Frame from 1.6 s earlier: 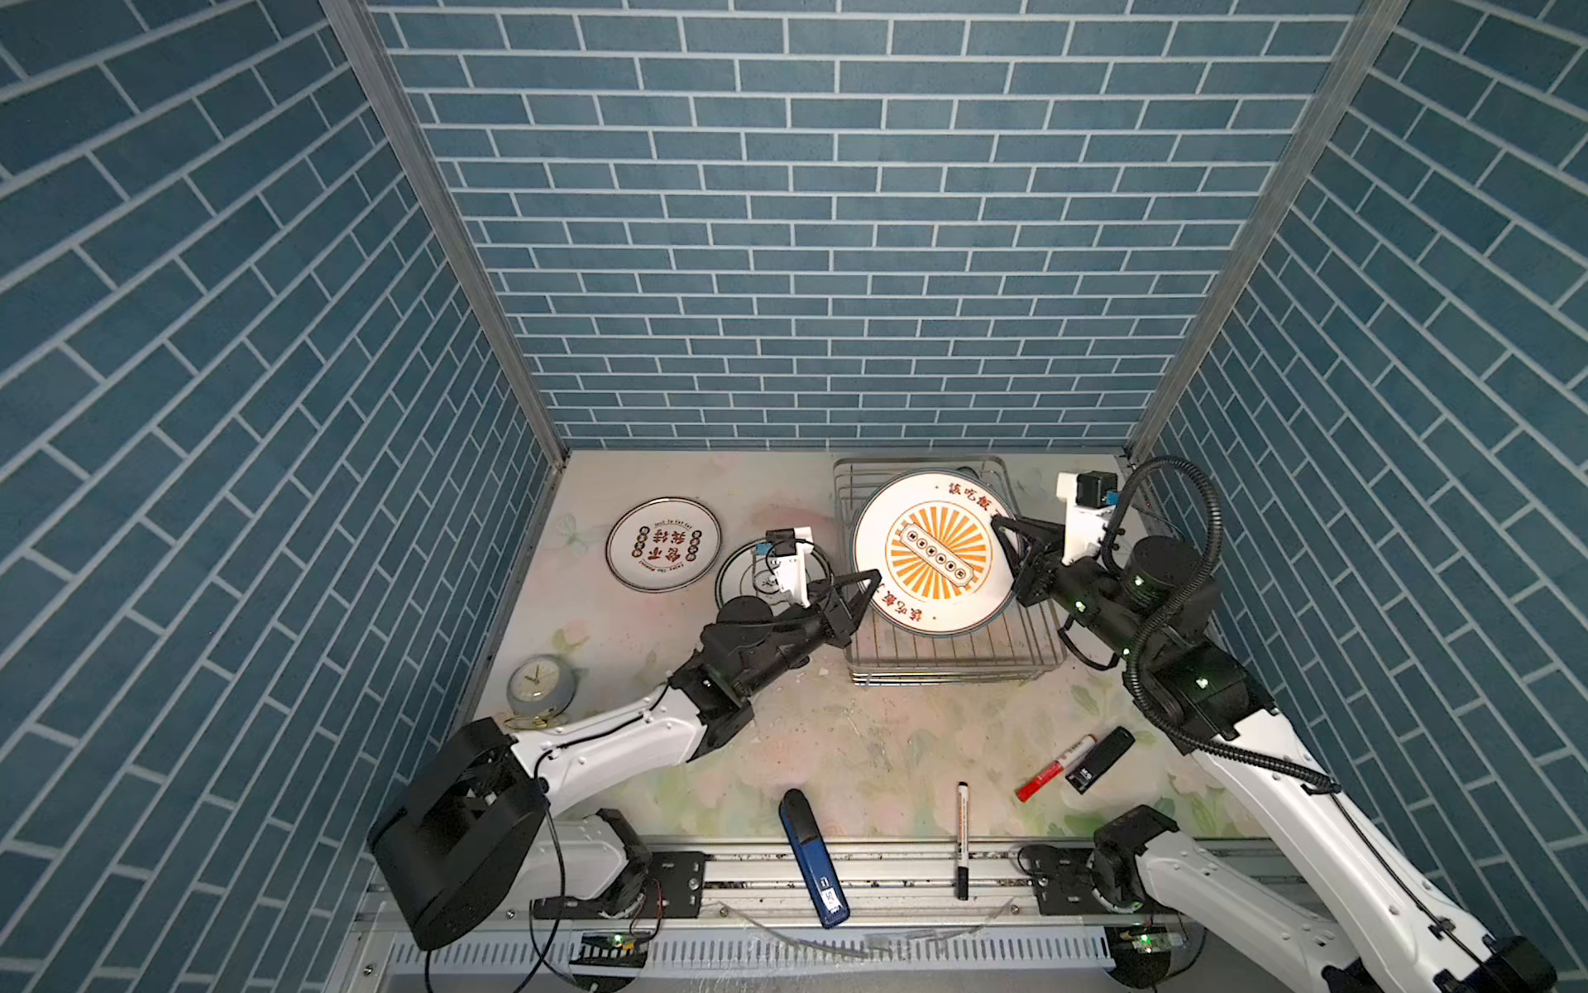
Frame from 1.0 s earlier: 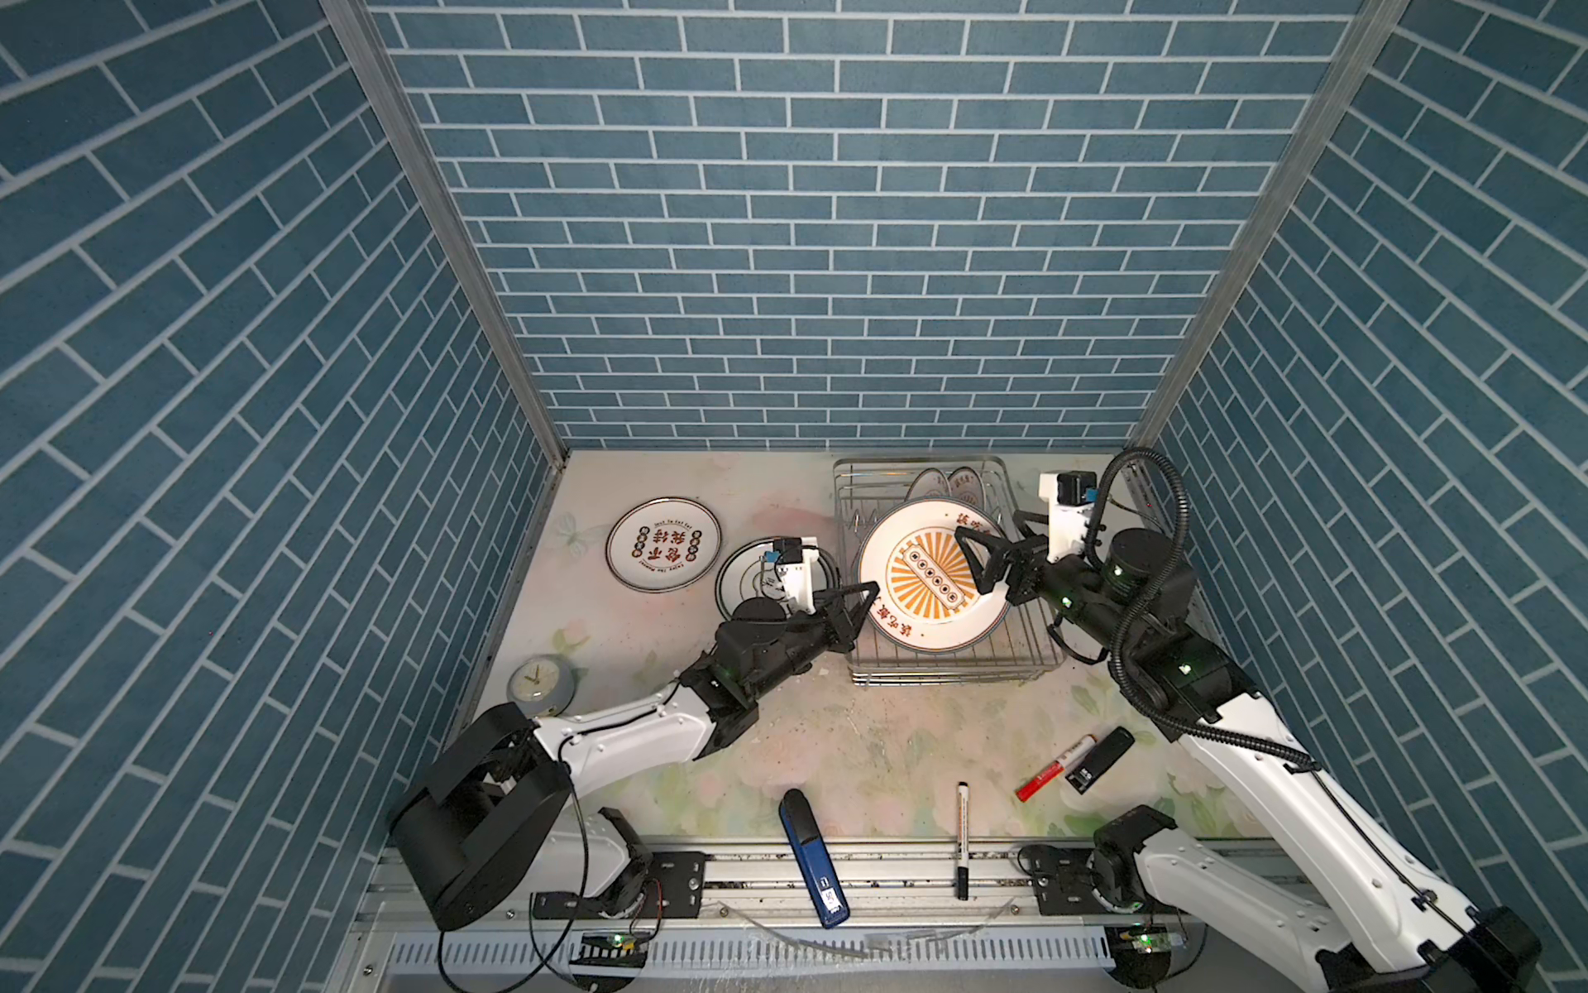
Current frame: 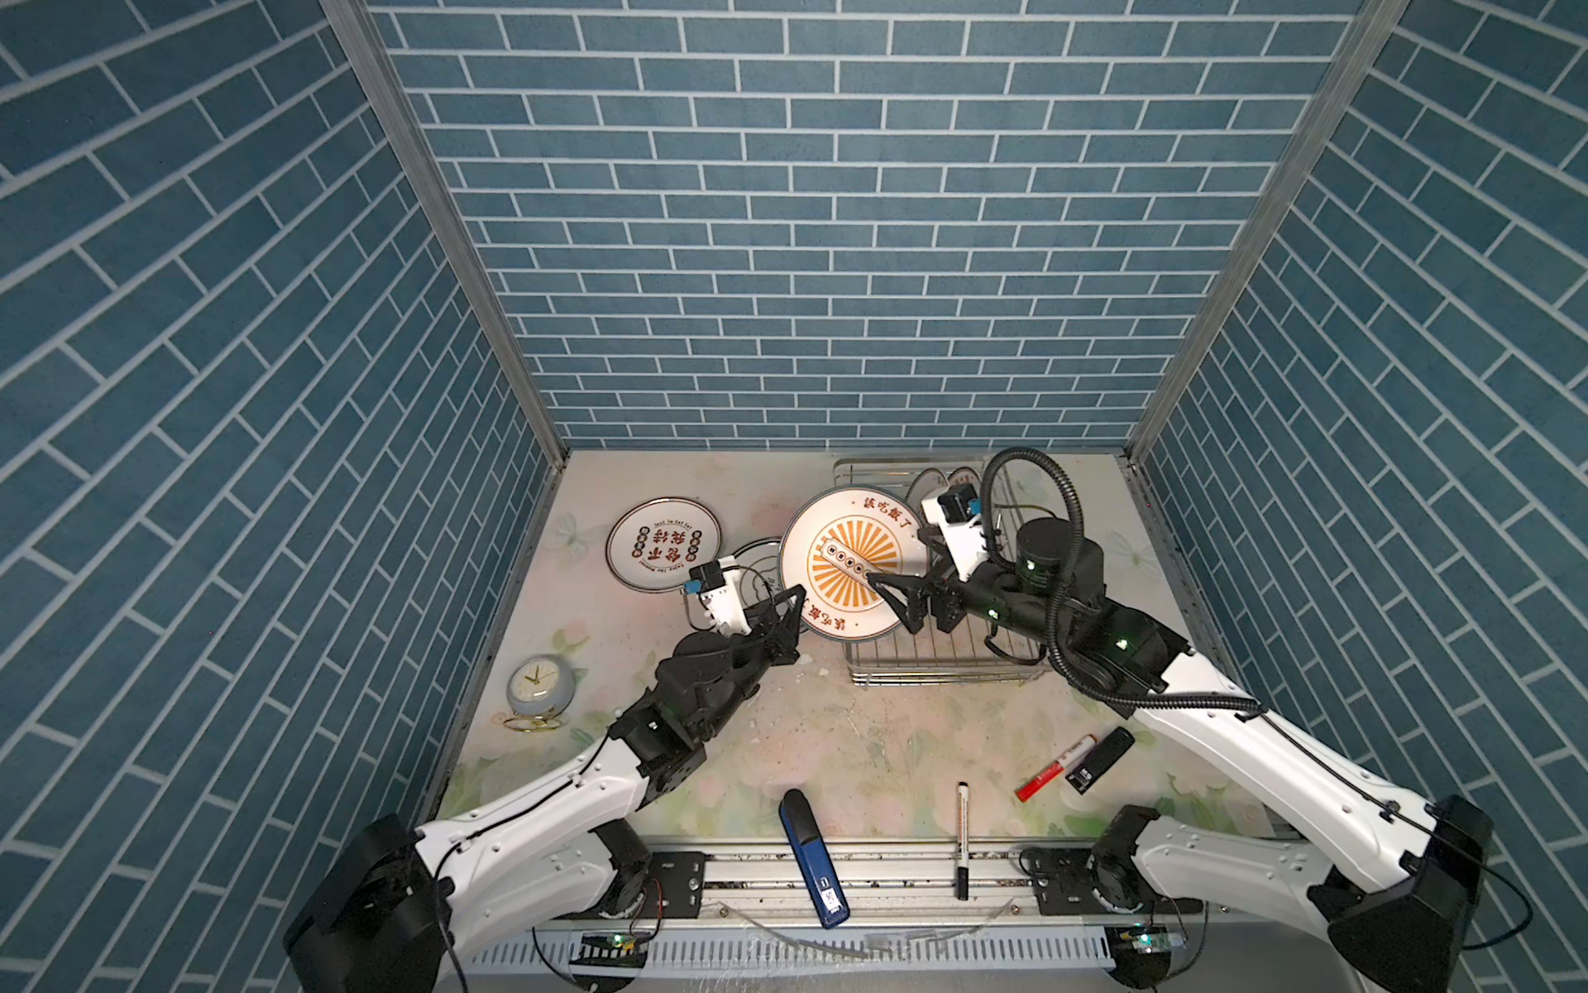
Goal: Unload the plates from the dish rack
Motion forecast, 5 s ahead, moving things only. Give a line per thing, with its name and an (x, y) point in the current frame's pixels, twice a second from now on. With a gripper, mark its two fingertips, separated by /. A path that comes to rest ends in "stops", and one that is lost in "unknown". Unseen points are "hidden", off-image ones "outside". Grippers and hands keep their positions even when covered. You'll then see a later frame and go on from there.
white plate with orange sunburst: (856, 564) (794, 594) (732, 624) (682, 650) (678, 662) stops
robot's left gripper: (799, 589)/(802, 588) (738, 606)/(741, 604) (669, 649)/(672, 646) (645, 696)/(648, 692) (642, 714)/(644, 710) (641, 724)/(644, 720) (642, 721)/(644, 716) (647, 713)/(649, 708) (645, 724)/(649, 713) (641, 729)/(650, 703) (626, 745)/(646, 692)
robot's right gripper: (870, 578)/(917, 536) (814, 611)/(858, 557) (769, 614)/(809, 556) (724, 636)/(758, 579) (718, 643)/(752, 587) (710, 644)/(744, 589) (698, 650)/(732, 598) (694, 659)/(727, 607) stops

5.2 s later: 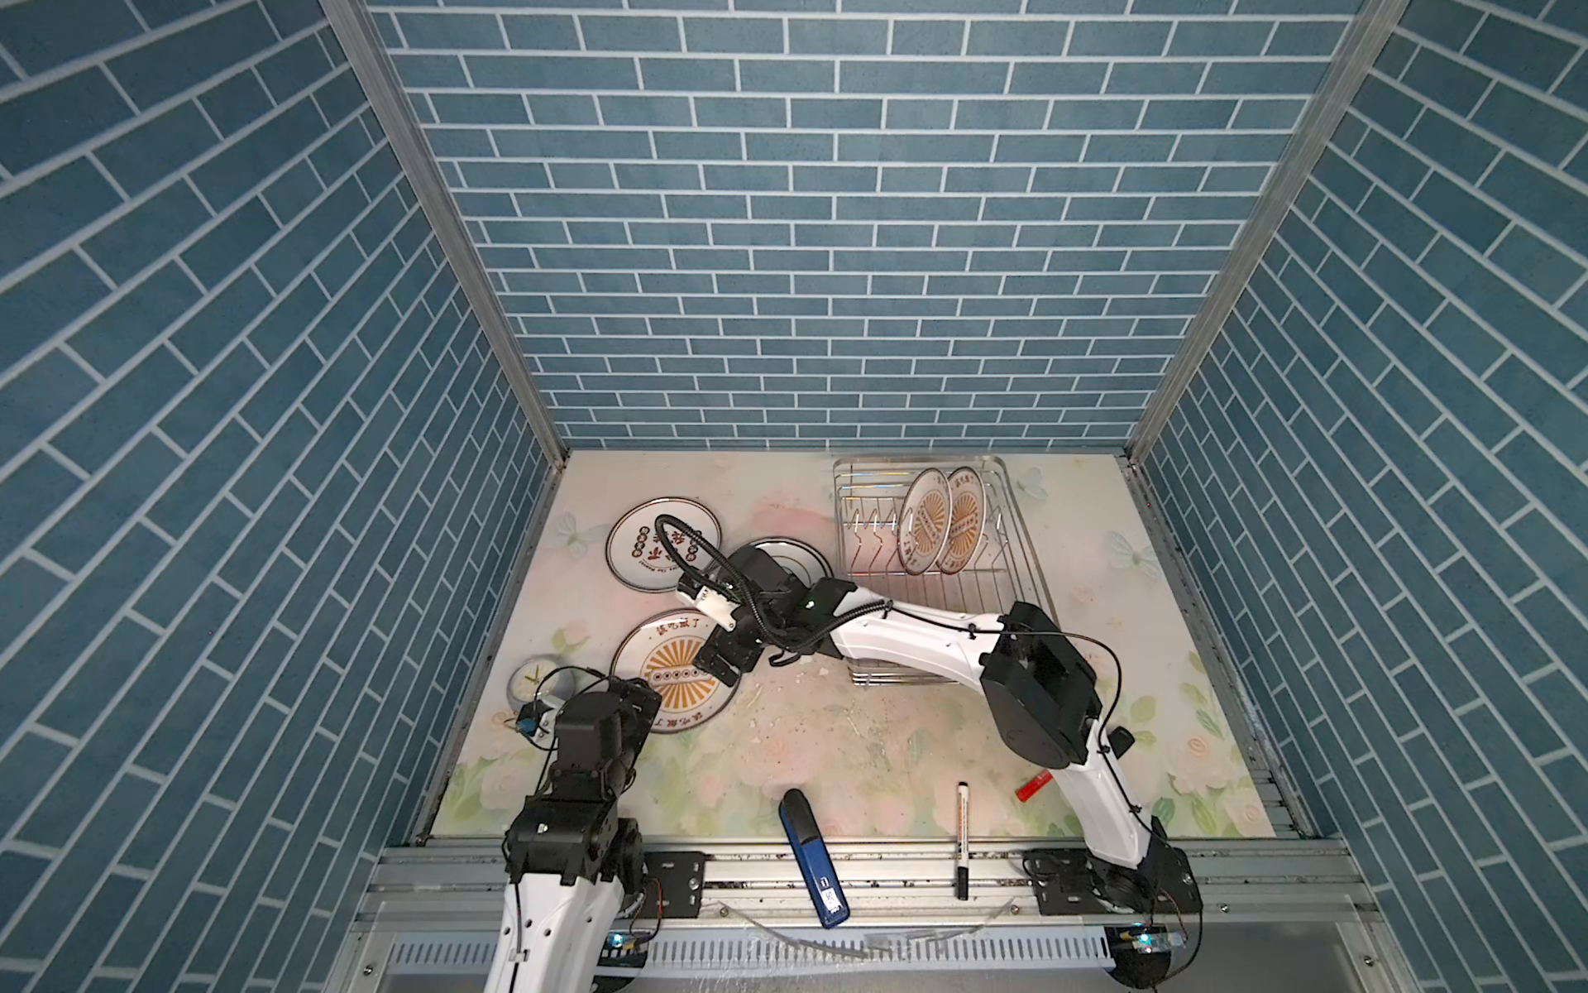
robot's left gripper: (617, 743)/(643, 683) (624, 698)/(657, 651) (686, 644)/(723, 623) (770, 618)/(819, 626) (828, 599)/(877, 622) (839, 590)/(889, 612) (844, 584)/(895, 601) stops
robot's right gripper: (694, 666)/(726, 612) (719, 638)/(756, 580) (782, 584)/(830, 536) (869, 532)/(928, 507) (915, 512)/(978, 501) (923, 518)/(977, 512) (938, 500)/(967, 497) (941, 502)/(958, 500) stops

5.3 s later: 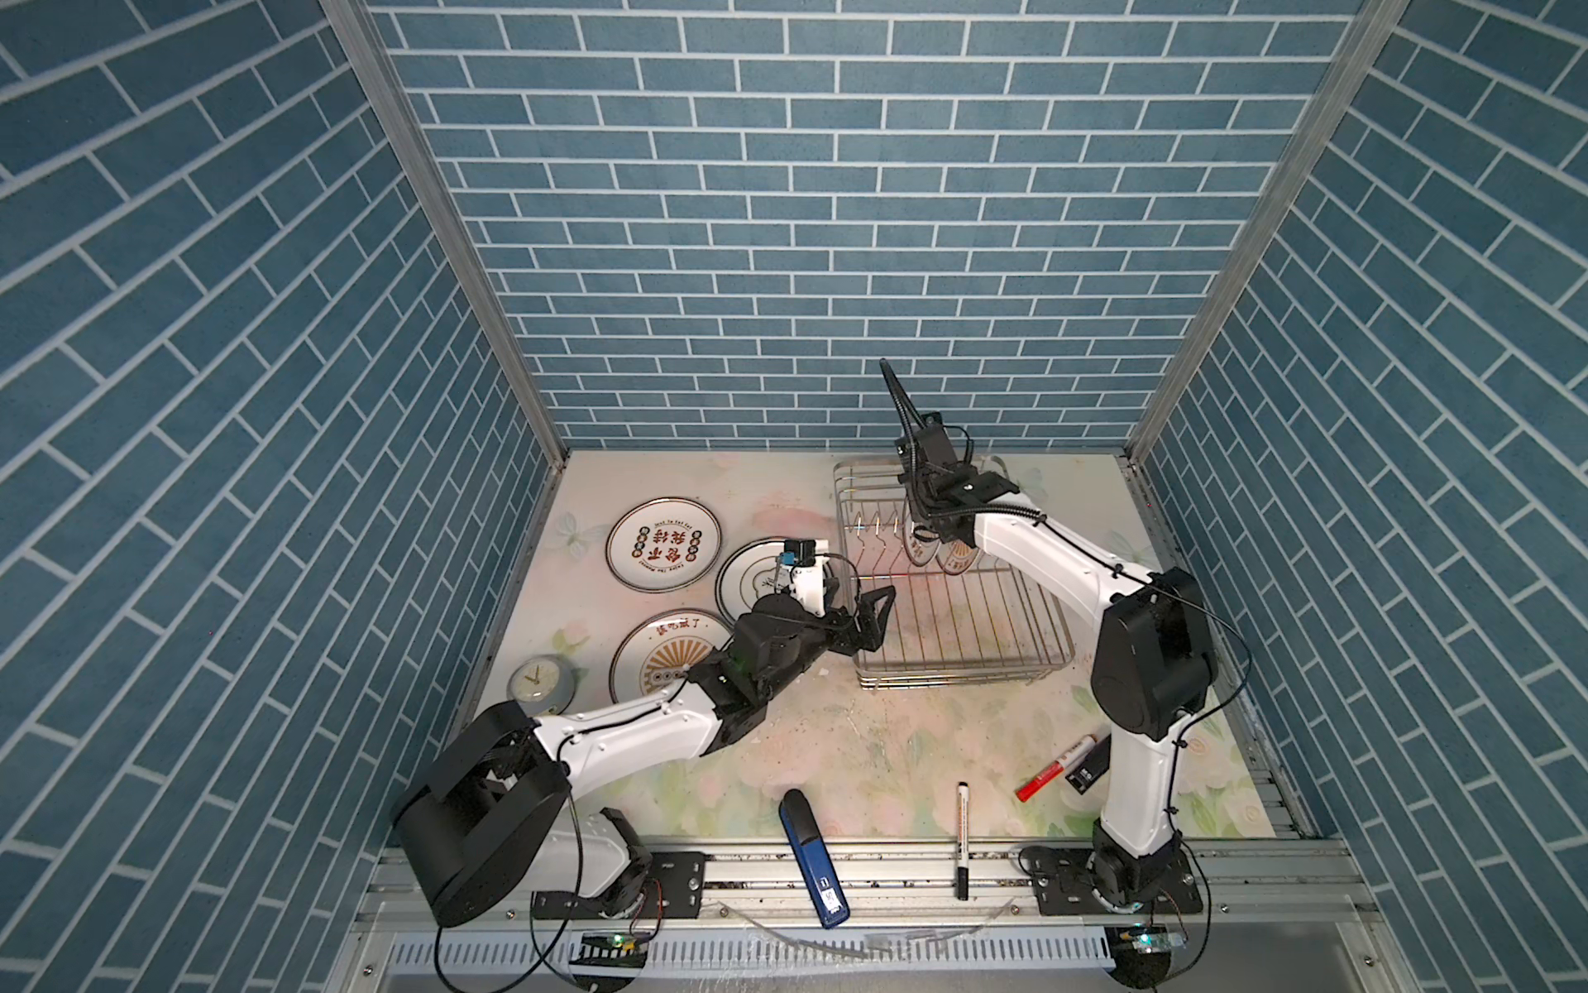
white plate with orange sunburst: (916, 511) (918, 511) (935, 499) (937, 511) (917, 540) (893, 567) (888, 571) (887, 566) (877, 573) (856, 571) (804, 566)
robot's left gripper: (840, 581)/(894, 591) (837, 582)/(890, 591) (829, 581)/(883, 589) (830, 591)/(881, 602) (816, 592)/(861, 606) (824, 607)/(854, 614) (845, 600)/(849, 600) (847, 597)/(850, 597) (839, 608)/(841, 607) (819, 605)/(822, 604) (763, 602)/(765, 601)
robot's right gripper: (946, 484)/(950, 483) (948, 484)/(953, 484) (963, 465)/(967, 465) (984, 481)/(989, 481) (968, 520)/(972, 520) (944, 540)/(947, 538) (944, 545)/(947, 543) (942, 543)/(951, 539) (922, 552)/(959, 536) (921, 559)/(957, 535) (844, 617)/(879, 568)

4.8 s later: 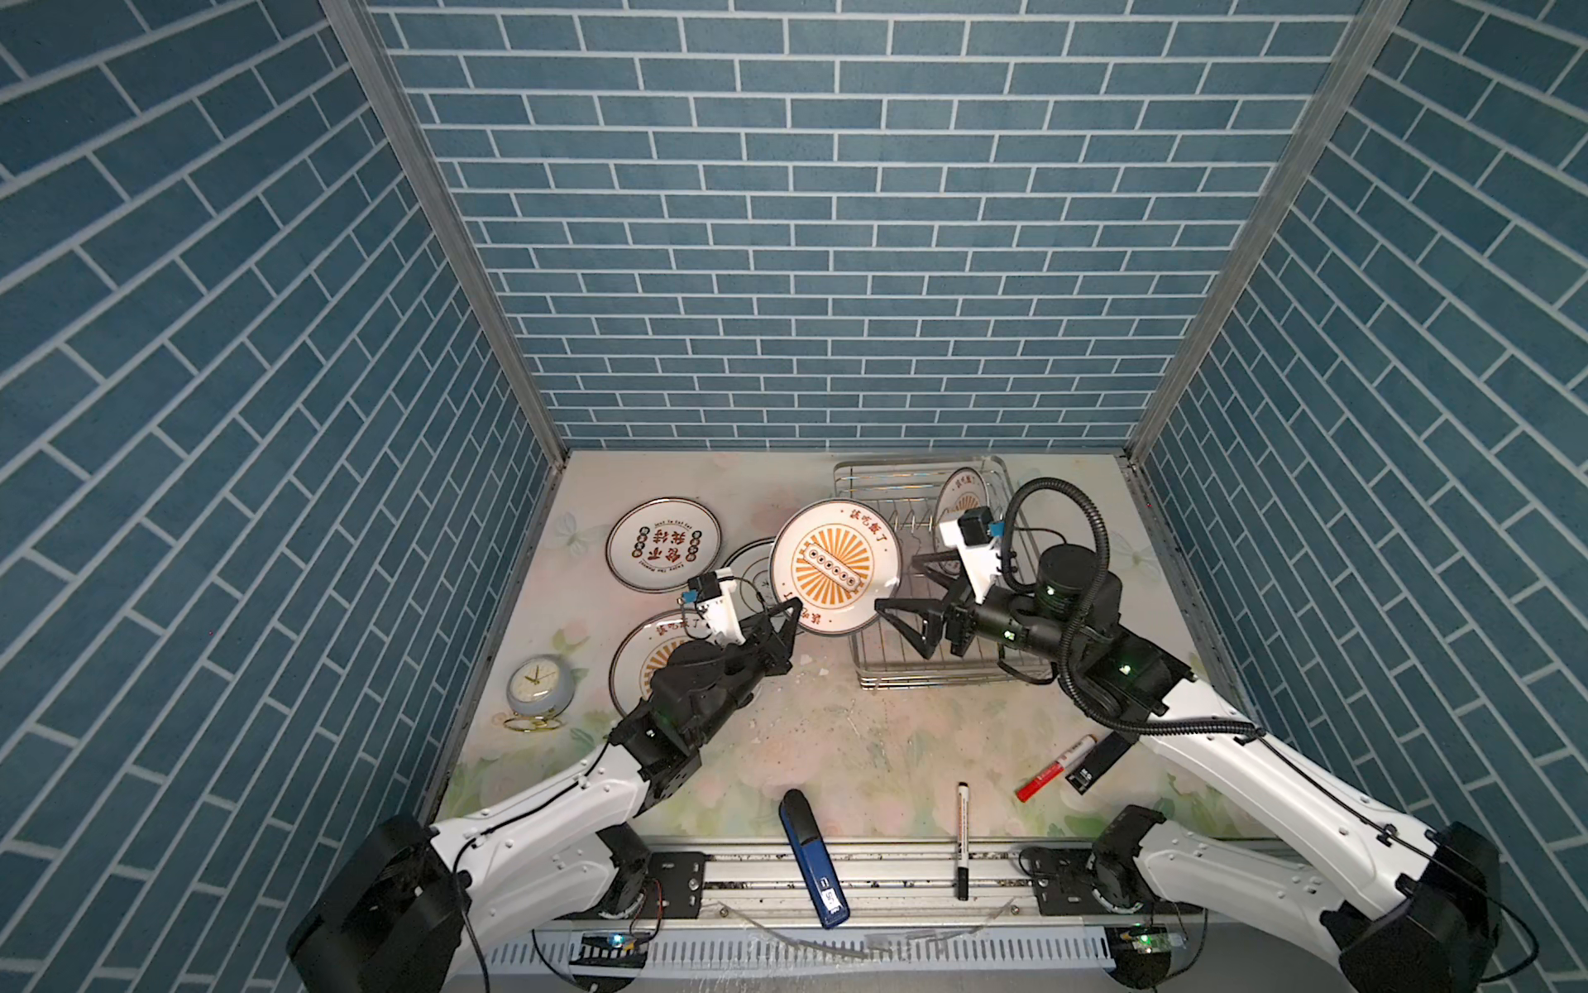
white plate with orange sunburst: (836, 568) (757, 561) (702, 608) (690, 631) (677, 653) (672, 661) (673, 663) stops
robot's left gripper: (796, 602)/(799, 601) (724, 606)/(726, 604) (680, 653)/(683, 650) (663, 685)/(665, 682) (658, 699)/(660, 695) (659, 707)/(661, 703) (661, 708)/(663, 704) (663, 717)/(665, 709) (663, 721)/(667, 709) (659, 726)/(667, 704) (653, 731)/(662, 707)
robot's right gripper: (878, 601)/(913, 561) (808, 641)/(844, 587) (787, 640)/(825, 590) (766, 631)/(806, 585) (745, 626)/(784, 581) (729, 623)/(768, 578) (725, 630)/(764, 585) stops

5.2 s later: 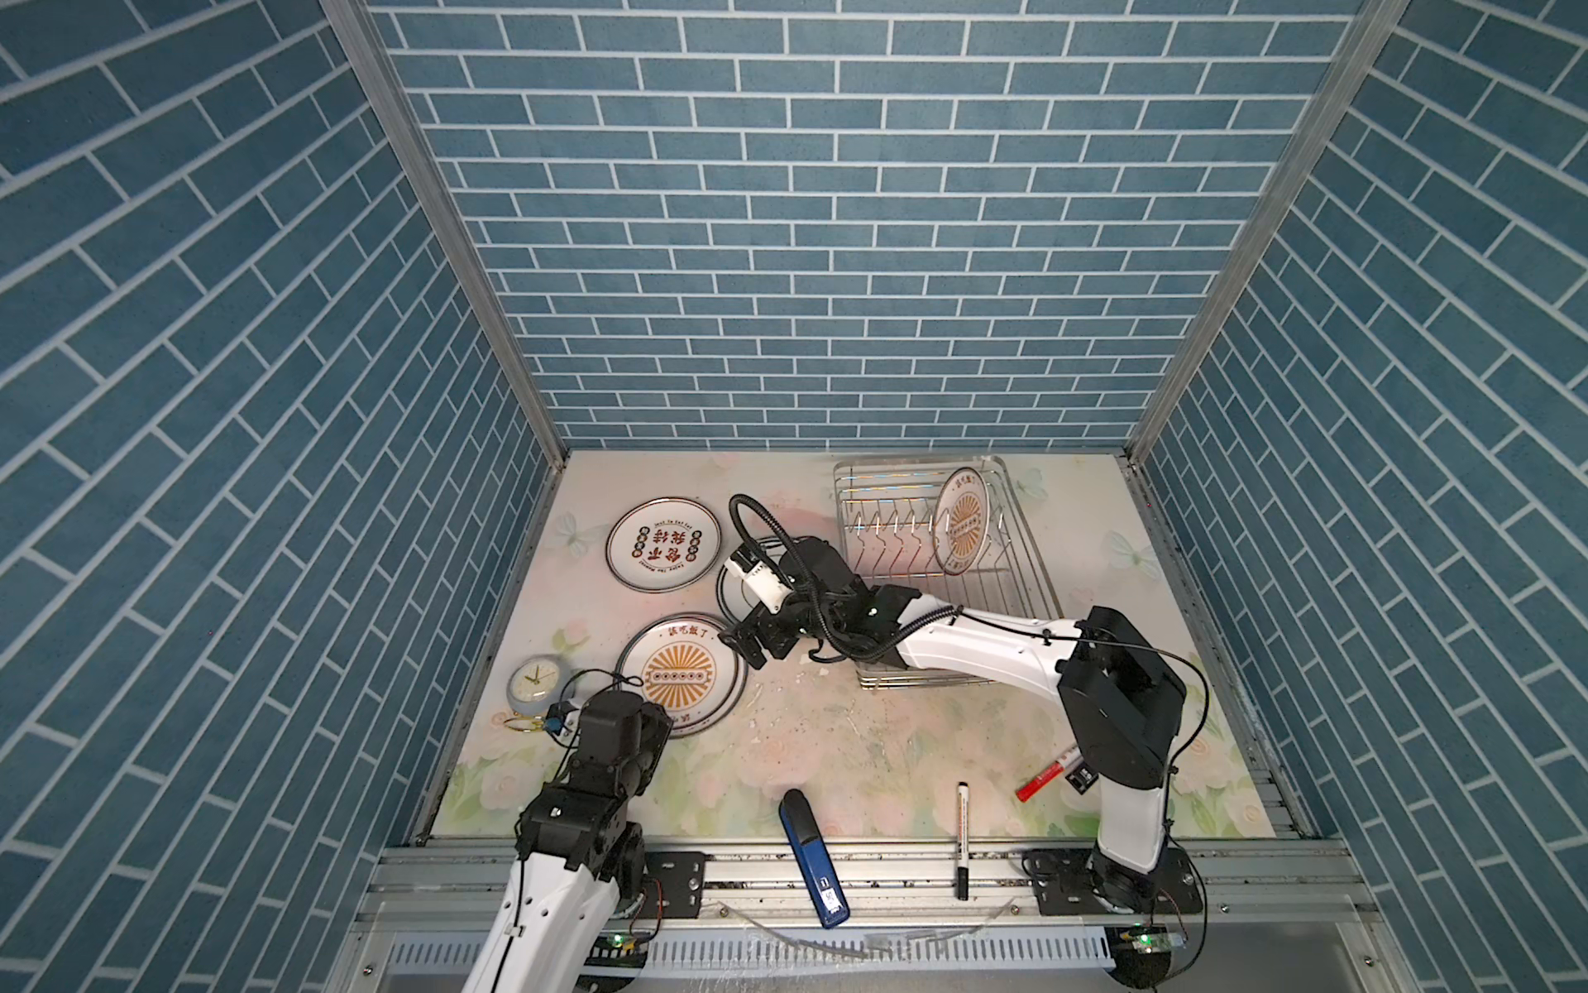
robot's left gripper: (651, 732)/(660, 708) (643, 731)/(662, 692) (647, 698)/(680, 652) (702, 655)/(740, 636) (799, 629)/(851, 644) (823, 617)/(875, 638) (847, 607)/(901, 628) (849, 606)/(903, 625) (845, 599)/(901, 615) (835, 598)/(891, 612) (827, 598)/(884, 610)
robot's right gripper: (720, 638)/(760, 592) (720, 640)/(760, 593) (744, 622)/(789, 575) (814, 578)/(871, 542) (929, 526)/(996, 512) (983, 506)/(1053, 504) (986, 509)/(1030, 509) (984, 506)/(1009, 506) (983, 502)/(995, 501) stops

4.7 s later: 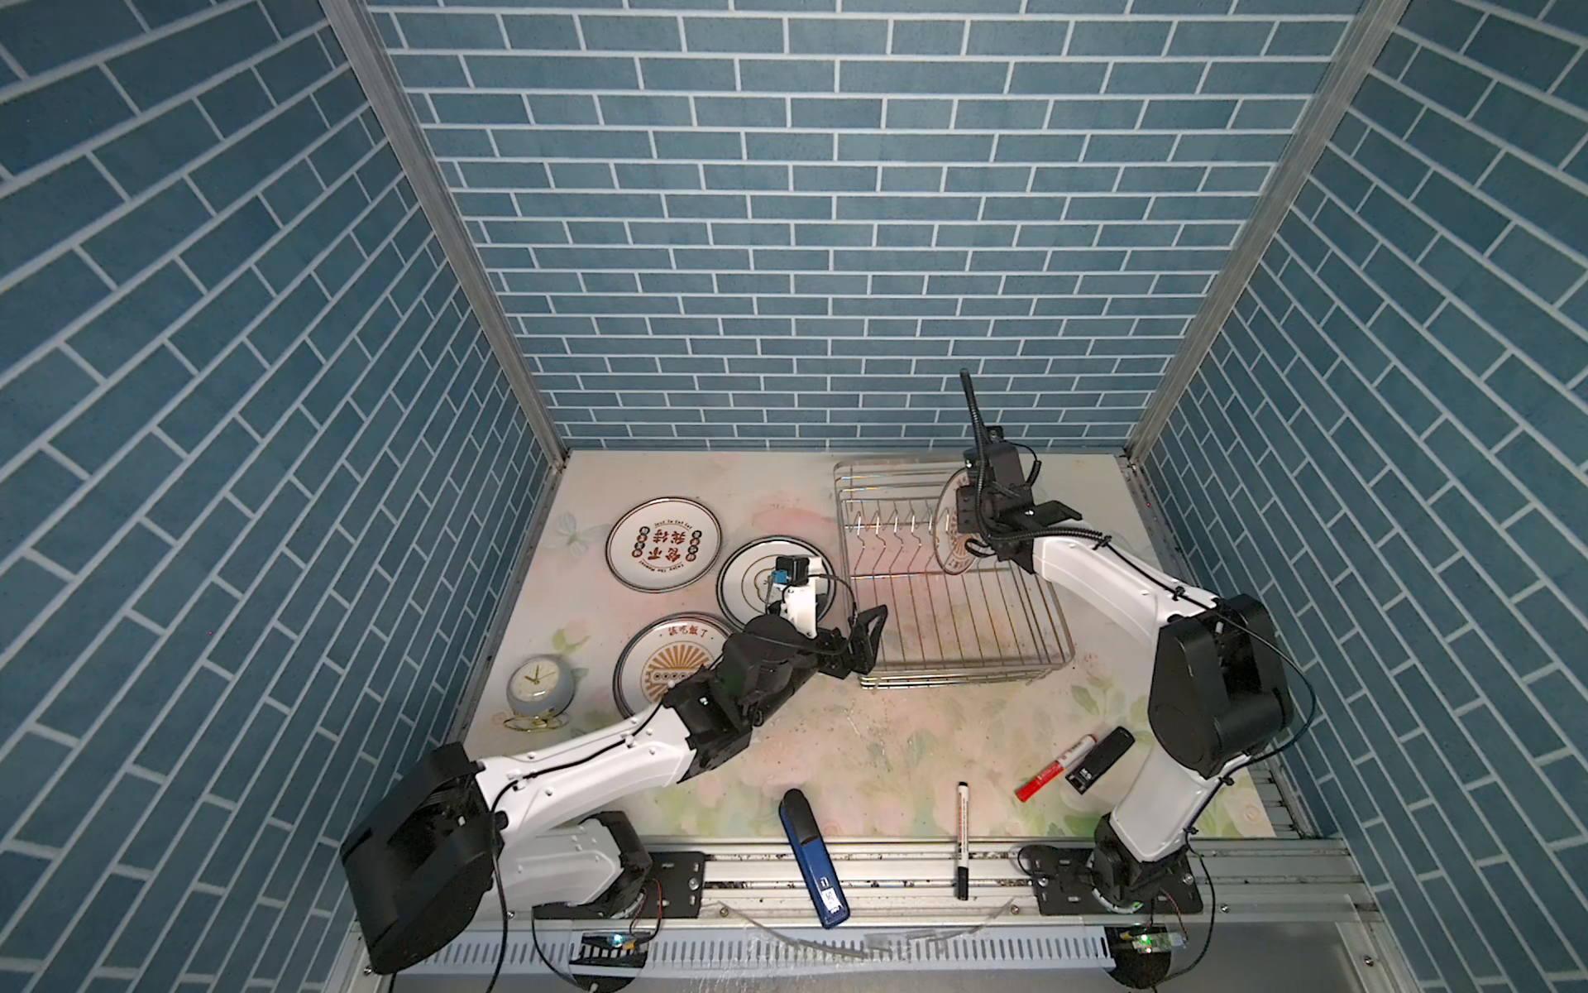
white plate with orange sunburst: (960, 519) (958, 519) (965, 510) (976, 506) (963, 528) (929, 560) (914, 576) (909, 582) stops
robot's left gripper: (828, 597)/(885, 610) (826, 598)/(884, 610) (823, 601)/(880, 613) (821, 604)/(877, 616) (836, 609)/(885, 623) (853, 607)/(892, 616) stops
robot's right gripper: (984, 497)/(989, 496) (980, 497)/(985, 496) (984, 492)/(989, 491) (1006, 476)/(1012, 476) (999, 513)/(1004, 513) (973, 541)/(977, 540) (963, 550)/(966, 549) (957, 556)/(960, 555) (950, 556)/(953, 555) (949, 551)/(953, 549) (938, 559)/(960, 553)

